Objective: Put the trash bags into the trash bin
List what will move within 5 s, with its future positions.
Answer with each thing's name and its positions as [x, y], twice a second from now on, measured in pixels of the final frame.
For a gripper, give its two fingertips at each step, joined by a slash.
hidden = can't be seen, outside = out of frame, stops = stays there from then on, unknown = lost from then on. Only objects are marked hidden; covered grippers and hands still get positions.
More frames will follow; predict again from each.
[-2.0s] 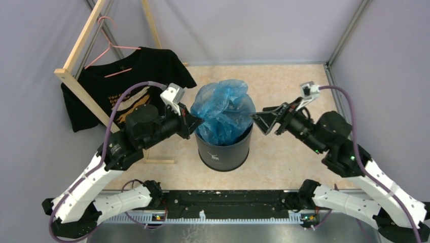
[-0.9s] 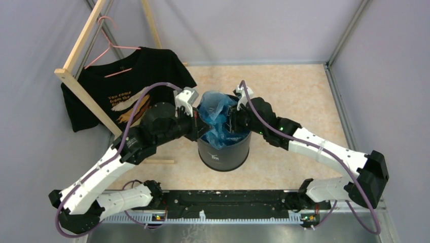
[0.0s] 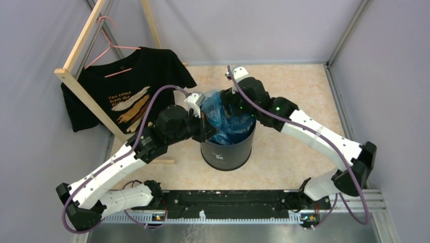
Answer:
robot's left gripper: [218, 130]/[218, 130] [218, 130]/[218, 130] [219, 132]/[219, 132] [212, 129]/[223, 137] [199, 107]/[216, 119] [206, 109]/[222, 115] [201, 112]/[204, 113] [205, 114]/[205, 114] [199, 114]/[199, 114] [189, 117]/[189, 117] [183, 116]/[183, 116]
robot's right gripper: [223, 107]/[237, 100] [232, 118]/[240, 115] [219, 119]/[225, 121] [218, 124]/[220, 124] [221, 119]/[222, 119] [225, 119]/[225, 119] [253, 122]/[253, 122] [217, 133]/[225, 130] [235, 123]/[235, 123] [263, 135]/[263, 135] [270, 138]/[270, 138]

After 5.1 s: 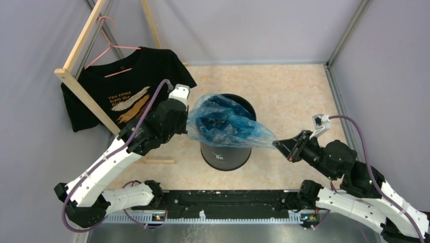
robot's left gripper: [183, 120]/[183, 120] [185, 127]/[185, 127] [184, 128]/[185, 128] [188, 129]/[189, 129] [185, 128]/[186, 128] [185, 127]/[186, 127] [185, 128]/[185, 128] [184, 128]/[188, 128] [178, 109]/[199, 116] [204, 101]/[222, 113] [210, 100]/[215, 103]
robot's right gripper: [274, 141]/[274, 141] [265, 152]/[265, 152] [259, 146]/[262, 146] [260, 142]/[274, 141] [234, 126]/[247, 113] [233, 125]/[236, 117] [246, 103]/[246, 103] [247, 99]/[247, 99] [243, 102]/[244, 102] stops

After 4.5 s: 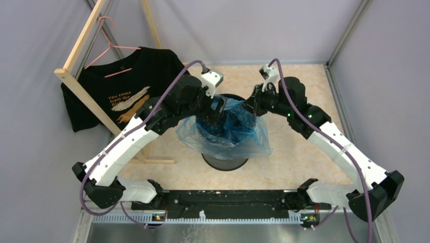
blue plastic trash bag: [226, 130] [228, 129] [227, 125] [227, 122] [228, 124] [230, 127] [233, 129] [233, 126] stops
robot's left gripper: [204, 101]/[222, 113] [210, 100]/[215, 103] [205, 89]/[210, 91] [196, 85]/[202, 86] [193, 101]/[195, 101] [179, 107]/[195, 109] [188, 129]/[201, 130] [187, 134]/[202, 135] [179, 134]/[195, 135] [194, 138]/[205, 138] [200, 142]/[205, 142]
robot's right gripper: [241, 104]/[241, 104] [243, 103]/[244, 102] [248, 97]/[248, 97] [247, 92]/[247, 92] [246, 99]/[246, 99] [256, 100]/[269, 98] [263, 125]/[271, 124] [262, 121]/[269, 121] [267, 129]/[276, 128] [266, 133]/[279, 134] [261, 126]/[274, 129]

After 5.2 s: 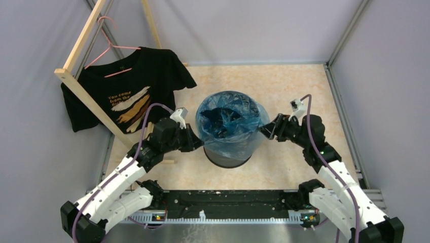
robot's left gripper: [203, 143]/[203, 143] [205, 151]/[205, 151] [206, 151]/[206, 151] [202, 147]/[202, 147] [203, 138]/[203, 138] [198, 131]/[198, 131] [199, 132]/[199, 132] [203, 137]/[203, 137] stops
robot's right gripper: [259, 128]/[267, 128] [258, 131]/[258, 131] [260, 129]/[260, 129] [264, 135]/[270, 136] [259, 118]/[265, 119] [253, 137]/[264, 137] [268, 108]/[274, 114] [255, 103]/[252, 112] [256, 100]/[254, 104] [255, 106]/[255, 106] [255, 117]/[255, 117]

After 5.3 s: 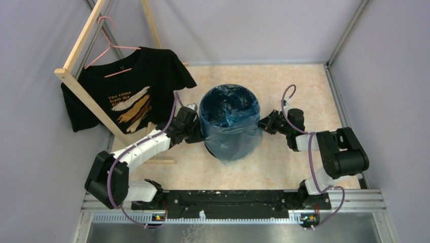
robot's left gripper: [203, 139]/[203, 139] [201, 143]/[201, 143] [191, 141]/[201, 139] [192, 137]/[206, 141] [188, 129]/[200, 142] [182, 127]/[196, 141] [182, 127]/[196, 141] [181, 126]/[195, 140] [181, 126]/[195, 140] [180, 125]/[195, 138] [189, 131]/[203, 140]
robot's right gripper: [254, 123]/[254, 123] [256, 126]/[256, 126] [267, 113]/[278, 117] [248, 86]/[265, 81] [222, 128]/[237, 116] [224, 141]/[235, 130] [222, 142]/[229, 135] [223, 147]/[229, 140] [221, 147]/[229, 139] [214, 128]/[225, 120] [227, 116]/[244, 104]

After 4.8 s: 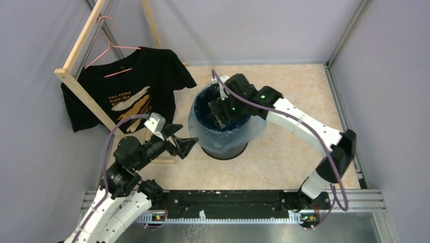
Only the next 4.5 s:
blue plastic trash bag: [226, 119] [226, 119] [230, 116] [233, 113] [233, 111] [236, 93] [237, 66] [237, 62] stops
dark grey trash bin: [224, 121] [224, 121] [226, 119] [230, 115] [230, 114] [234, 98] [234, 72] [234, 67] stops
robot's left gripper: [183, 126]/[198, 137] [196, 143]/[209, 147] [206, 142]/[218, 142] [205, 135]/[219, 137] [192, 132]/[205, 141] [189, 131]/[202, 144] [190, 131]/[202, 144] [192, 132]/[204, 143] [189, 112]/[202, 125] [177, 95]/[191, 107]
robot's right gripper: [216, 124]/[230, 114] [252, 139]/[268, 128] [243, 163]/[256, 157] [233, 153]/[246, 150] [228, 144]/[240, 148] [229, 127]/[239, 135] [222, 95]/[232, 102] [233, 112]/[246, 115] [286, 112]/[304, 109] [323, 117]/[343, 110]

